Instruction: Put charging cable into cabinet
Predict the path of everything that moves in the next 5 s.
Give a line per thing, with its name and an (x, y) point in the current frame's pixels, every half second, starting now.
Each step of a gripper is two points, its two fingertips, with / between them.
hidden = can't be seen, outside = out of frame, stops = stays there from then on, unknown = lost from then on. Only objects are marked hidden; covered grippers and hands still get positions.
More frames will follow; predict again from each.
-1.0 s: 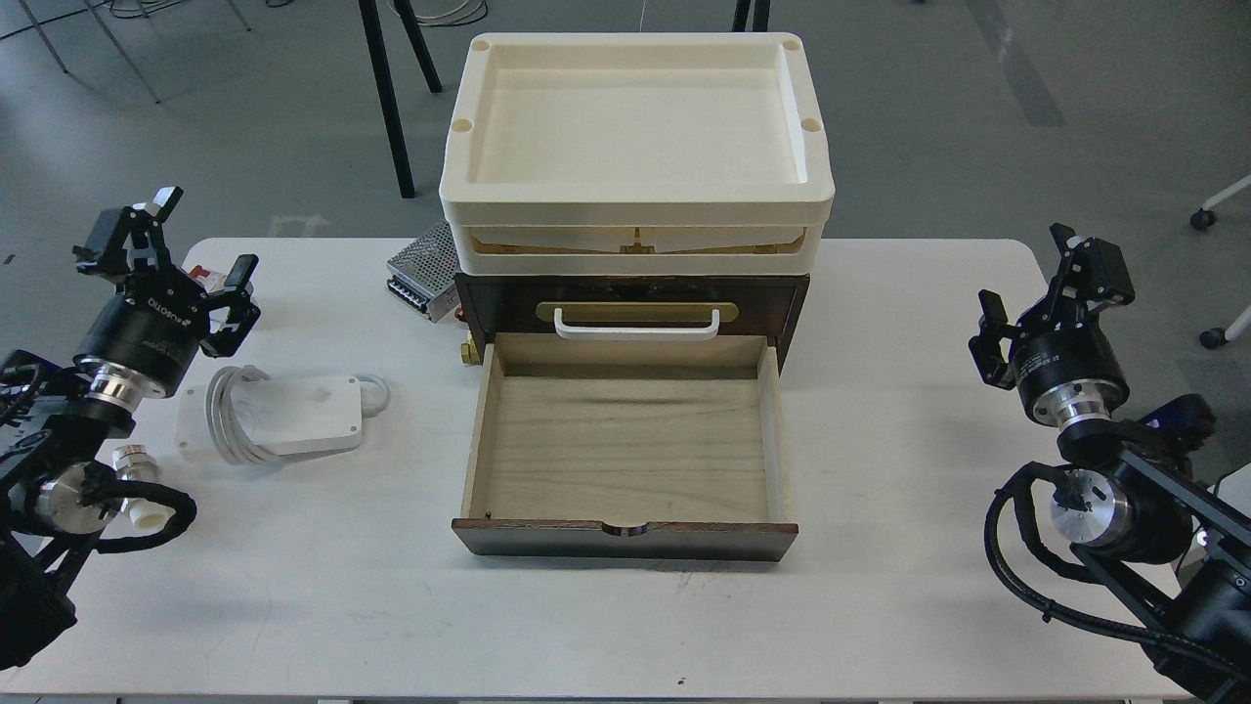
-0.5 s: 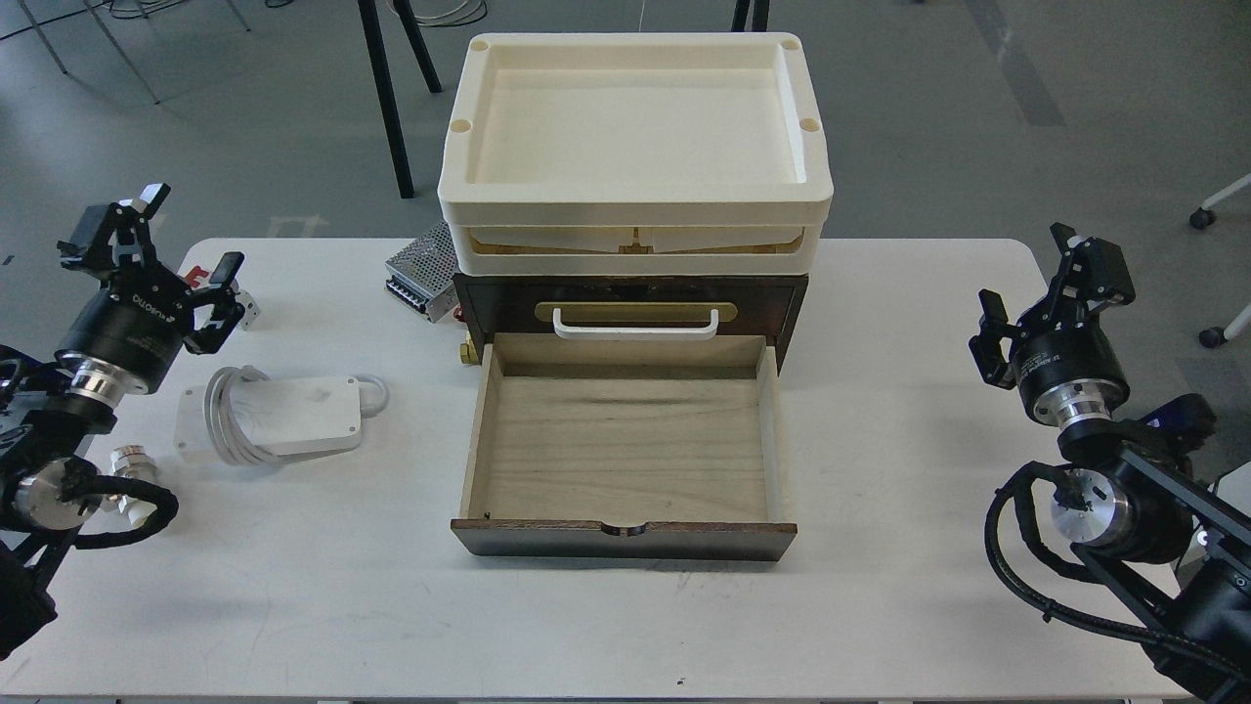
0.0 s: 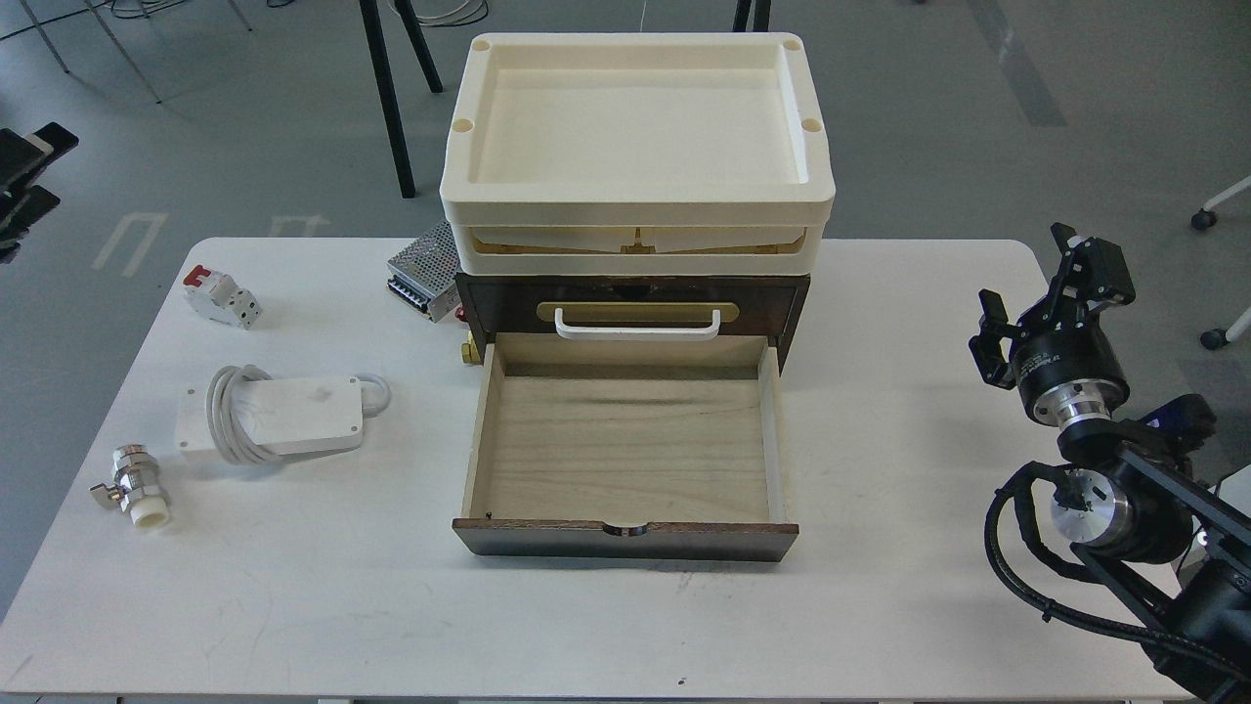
white power strip with coiled cable: (278, 417) (278, 417) (278, 417) (276, 417) (270, 418) (238, 402) (86, 266) hidden hidden (549, 189) (581, 391)
robot's left gripper: (65, 137)/(53, 197) (135, 266)/(60, 273) (219, 369)/(148, 357) (261, 384)/(197, 377) (225, 395)/(212, 394) (182, 370)/(181, 370) outside outside outside (523, 112)/(521, 112) (558, 326)/(556, 325)

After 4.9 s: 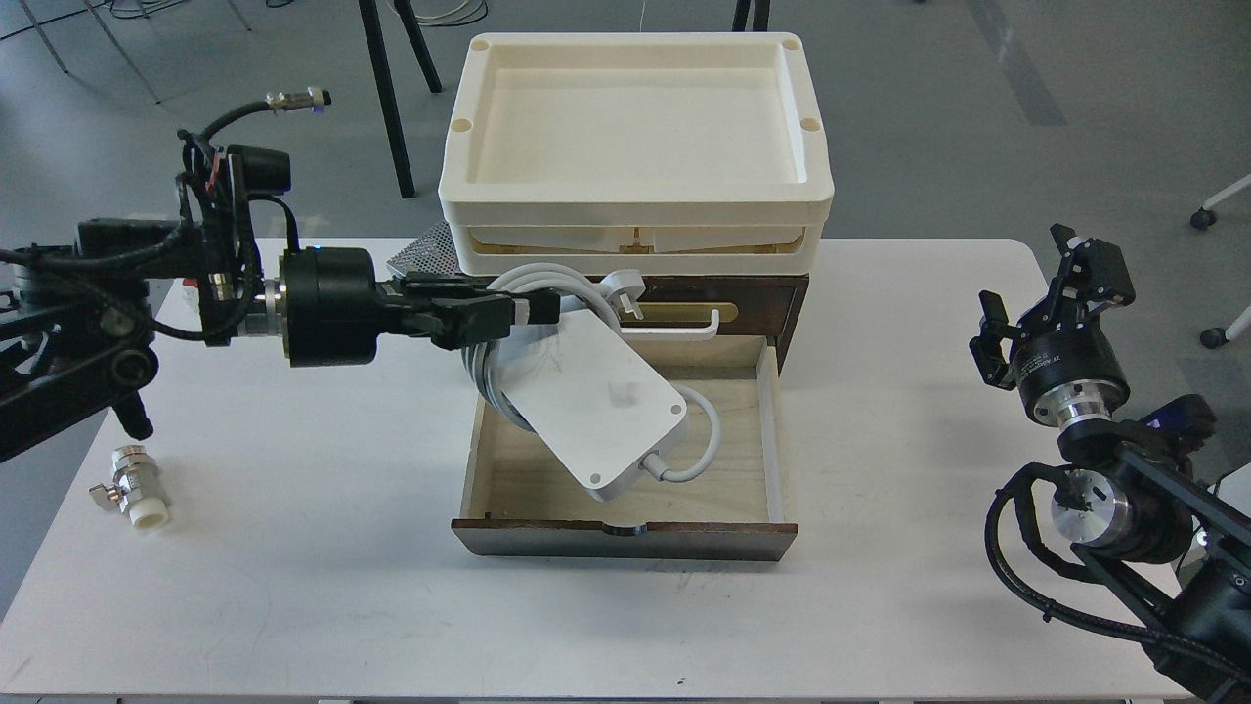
white power strip with coiled cable: (581, 387) (582, 411) (599, 428) stops
robot's left gripper: (553, 307)/(550, 306) (549, 351)/(547, 350) (560, 386)/(557, 386) (569, 386)/(566, 387) (594, 385)/(573, 388) (602, 393)/(575, 397) (582, 369)/(554, 367) (489, 352)/(457, 348) (336, 307)/(313, 337) (224, 263)/(249, 322) (222, 257)/(273, 317)

